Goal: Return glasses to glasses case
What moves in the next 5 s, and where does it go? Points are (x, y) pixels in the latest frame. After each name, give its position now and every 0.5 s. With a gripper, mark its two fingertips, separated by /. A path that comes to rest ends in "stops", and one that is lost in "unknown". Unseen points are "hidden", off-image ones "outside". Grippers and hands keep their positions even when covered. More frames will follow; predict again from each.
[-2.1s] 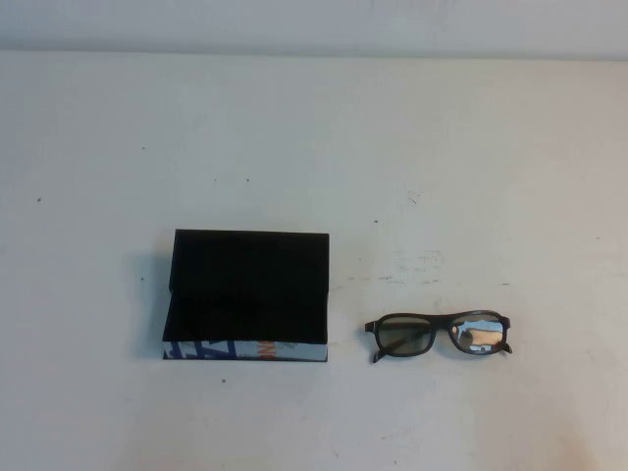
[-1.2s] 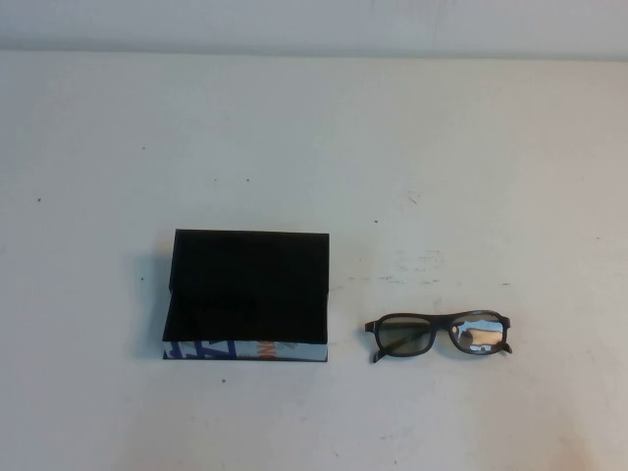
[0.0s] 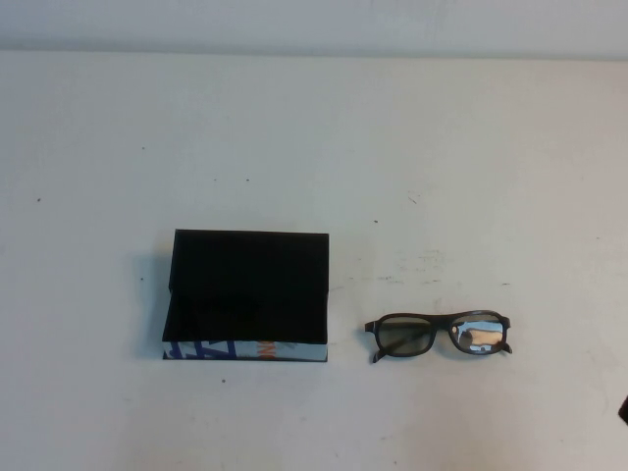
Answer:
black-framed sunglasses: (439, 335) (439, 335) (439, 335) (439, 335) (439, 335) (433, 328) (434, 326) (425, 317) (360, 312) (296, 308) (256, 308)
robot's right gripper: outside (601, 382)/(601, 382) (468, 348)/(468, 348) (451, 317)/(448, 291) (441, 330)/(436, 301) (438, 333)/(433, 305) (438, 332)/(434, 309) (441, 330)/(440, 324) (403, 320)/(403, 313) (272, 308)/(272, 301) (249, 308)/(249, 301)

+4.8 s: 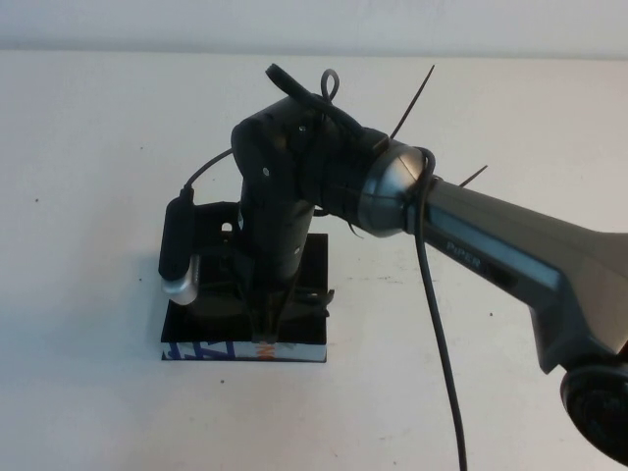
black-framed sunglasses: (257, 305) (254, 313) (251, 319) (251, 322) stops
robot's left gripper: outside outside outside outside outside outside outside outside outside (99, 404)/(99, 404) (201, 370)/(201, 370)
robot's right gripper: (256, 310)/(256, 303) (245, 314)/(245, 308) (247, 325)/(247, 318) (249, 329)/(249, 323) (248, 338)/(250, 314) (247, 300)/(251, 271) (322, 269)/(322, 268) (314, 256)/(314, 256) (331, 232)/(331, 232) (343, 209)/(343, 209) (317, 189)/(317, 189)

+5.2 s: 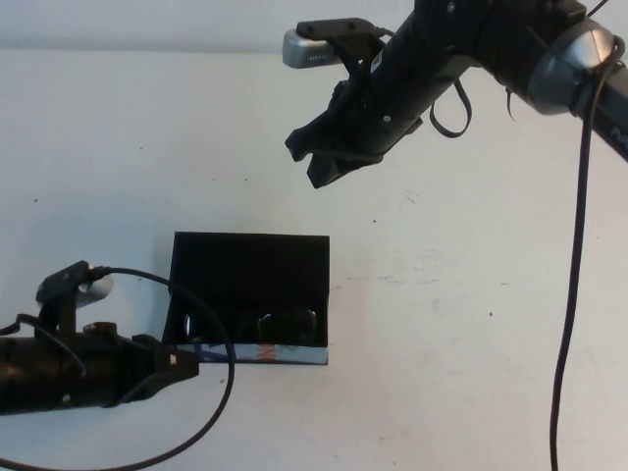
black glasses case with printed side: (248, 298) (248, 298) (248, 299) (248, 300) (248, 303) (245, 315) (243, 330) stops
robot's left gripper: (215, 364)/(215, 364) (228, 367)/(228, 367) (228, 366)/(228, 366) (228, 366)/(228, 366) (228, 366)/(228, 366) (228, 366)/(228, 366) (186, 365)/(186, 365) (138, 291)/(138, 291) outside outside outside
robot's right gripper: (317, 177)/(317, 177) (307, 184)/(307, 184) (292, 203)/(292, 203) (291, 239)/(291, 239) (271, 234)/(271, 234) (233, 273)/(233, 273) (253, 318)/(253, 318) (255, 321)/(255, 321) (285, 220)/(285, 220) (536, 343)/(536, 343) outside

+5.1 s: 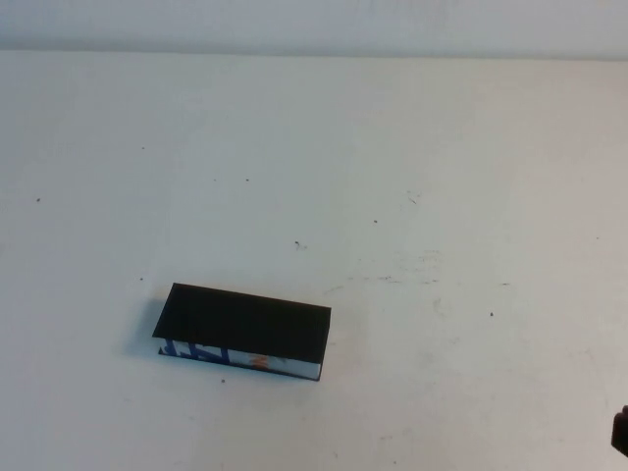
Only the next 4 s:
robot's right gripper: (626, 426)/(626, 426) (589, 468)/(589, 468) outside outside outside stops

